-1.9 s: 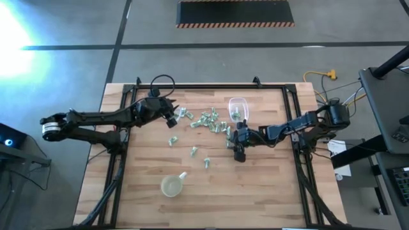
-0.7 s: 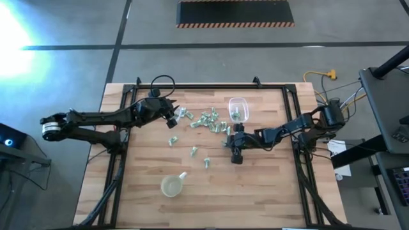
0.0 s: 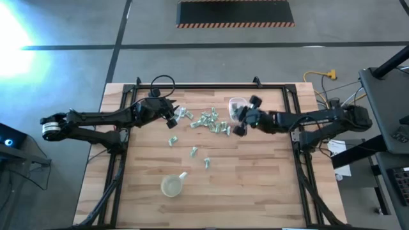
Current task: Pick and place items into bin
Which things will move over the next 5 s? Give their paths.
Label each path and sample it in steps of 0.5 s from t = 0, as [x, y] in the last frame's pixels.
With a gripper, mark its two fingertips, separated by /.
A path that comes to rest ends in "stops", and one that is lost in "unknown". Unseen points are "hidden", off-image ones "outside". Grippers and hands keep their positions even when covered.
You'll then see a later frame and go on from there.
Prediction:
robot's left gripper: [176, 101]/[179, 105] [176, 101]/[179, 105] [176, 101]/[179, 105] [181, 108]/[183, 112] [189, 135]/[188, 140] [175, 139]/[176, 143] [173, 137]/[174, 141] [172, 138]/[173, 142] [172, 139]/[173, 141] [174, 139]/[174, 139] [178, 122]/[178, 122]
robot's right gripper: [235, 111]/[235, 110] [236, 108]/[236, 108] [236, 110]/[237, 108] [232, 117]/[234, 113] [233, 132]/[233, 129] stops

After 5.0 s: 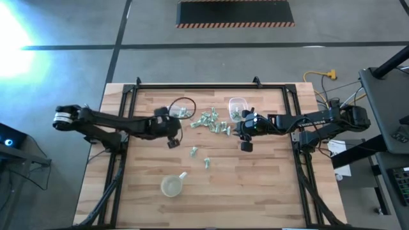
robot's left gripper: [178, 124]/[178, 125] [172, 112]/[172, 112] [171, 112]/[171, 112] [171, 110]/[171, 111] [170, 109]/[172, 112] [173, 108]/[175, 113] [177, 121]/[178, 127] stops
robot's right gripper: [233, 134]/[234, 132] [233, 134]/[234, 132] [233, 134]/[234, 132] [233, 134]/[234, 132] [233, 134]/[234, 132] [232, 133]/[232, 131] [223, 144]/[223, 141] [216, 157]/[215, 155] [207, 165]/[205, 161] stops

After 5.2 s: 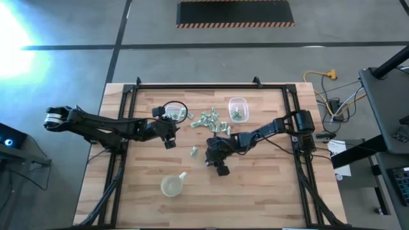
robot's left gripper: [178, 121]/[180, 127] [178, 121]/[180, 127] [178, 121]/[180, 127] [179, 121]/[180, 126] [179, 121]/[180, 126] [179, 121]/[180, 126] [179, 122]/[181, 127] [189, 137]/[189, 142] [196, 147]/[195, 153] stops
robot's right gripper: [207, 165]/[207, 162] [206, 163]/[205, 161] [219, 135]/[219, 134] [235, 115]/[235, 114] [239, 108]/[240, 107] [239, 106]/[240, 104] [233, 114]/[235, 109] [230, 130]/[230, 126] stops

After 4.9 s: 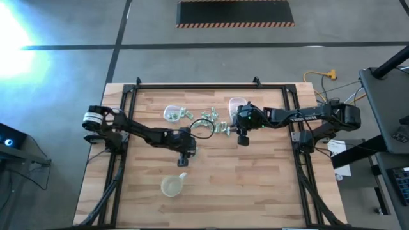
robot's left gripper: [196, 148]/[196, 153] [196, 149]/[196, 151] [199, 147]/[199, 148] [181, 115]/[181, 115] [171, 109]/[171, 109] [172, 112]/[172, 113] [174, 107]/[175, 111] [176, 111]/[178, 116] stops

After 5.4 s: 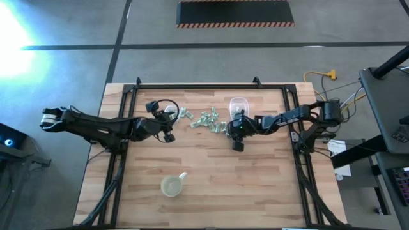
silver bolt: [228, 130] [227, 129] [227, 126] [234, 117] [236, 114] [236, 115] [236, 115] [236, 115] hidden hidden hidden
robot's left gripper: [175, 112]/[177, 117] [175, 112]/[177, 117] [175, 112]/[177, 117] [175, 112]/[177, 116] [176, 113]/[179, 117] [176, 113]/[178, 117] [176, 113]/[178, 117] [177, 115]/[179, 119] [193, 125]/[193, 129] [197, 120]/[197, 124] [197, 119]/[198, 123]
robot's right gripper: [228, 136]/[228, 134] [226, 133]/[226, 133] [226, 129]/[226, 129] [234, 116]/[234, 116] [239, 107]/[239, 107] [239, 107]/[239, 107] [239, 107]/[239, 106] [234, 113]/[236, 109] [229, 124]/[229, 121] stops

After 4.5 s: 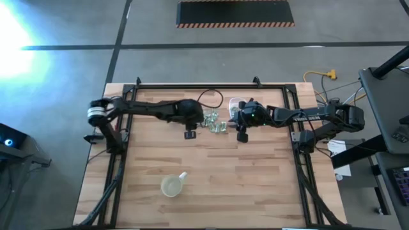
robot's left gripper: [197, 120]/[197, 124] [197, 119]/[198, 123] [198, 120]/[198, 124] [198, 122]/[198, 126] [198, 123]/[198, 123] [187, 108]/[187, 109] [175, 106]/[175, 106] [171, 111]/[171, 111] [167, 116]/[167, 117] [167, 115]/[168, 116] [170, 107]/[172, 112]

